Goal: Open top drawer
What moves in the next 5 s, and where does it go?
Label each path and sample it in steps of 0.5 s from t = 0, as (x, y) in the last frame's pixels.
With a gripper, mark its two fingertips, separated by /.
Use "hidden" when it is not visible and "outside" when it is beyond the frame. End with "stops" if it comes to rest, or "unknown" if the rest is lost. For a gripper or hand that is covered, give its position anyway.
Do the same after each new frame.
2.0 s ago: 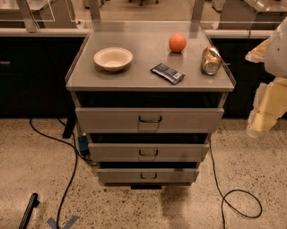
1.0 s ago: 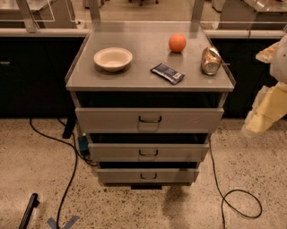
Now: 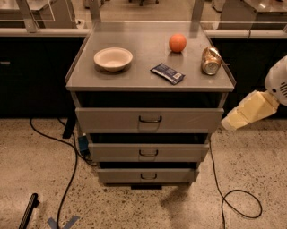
yellow-fingered robot gripper: (226, 127)/(223, 123) (214, 136)/(212, 131) (202, 145)/(200, 140) (197, 149)/(195, 144) (207, 142)/(205, 137) (218, 135)/(215, 130) (218, 131)/(217, 126) (219, 120)/(218, 114) (221, 105)/(219, 99) (223, 104)/(221, 98) (228, 102)/(228, 96)

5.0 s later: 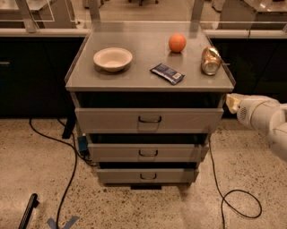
yellow-fingered robot gripper: (228, 102)/(228, 96) (222, 103)/(221, 98) (215, 105)/(215, 99) (207, 108)/(207, 103) (199, 111)/(199, 106) (192, 113)/(192, 108) (185, 113)/(186, 108) (186, 110)/(186, 105) (187, 101)/(187, 95) stops

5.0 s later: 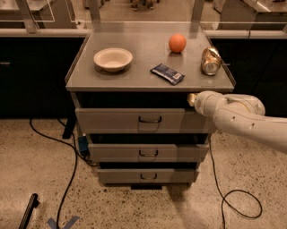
gray top drawer: (149, 120) (149, 120) (149, 120) (149, 120) (150, 121) (150, 122) (150, 123) (150, 127) (150, 131) (151, 136) (151, 141)
yellow-fingered robot gripper: (189, 100)/(189, 95) (187, 100)/(188, 95) (186, 100)/(187, 95) (189, 103)/(190, 98) (190, 104)/(191, 99) (191, 105)/(191, 99) (192, 106)/(193, 101) (192, 109)/(193, 103) (193, 116)/(195, 110) (193, 123)/(195, 117) (191, 130)/(194, 125)

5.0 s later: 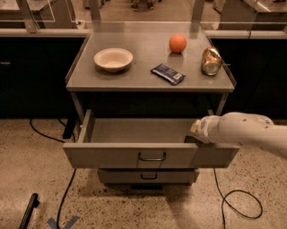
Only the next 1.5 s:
yellow-fingered robot gripper: (191, 130)/(194, 125) (193, 122)/(195, 116) (196, 115)/(198, 109) (197, 115)/(199, 109)

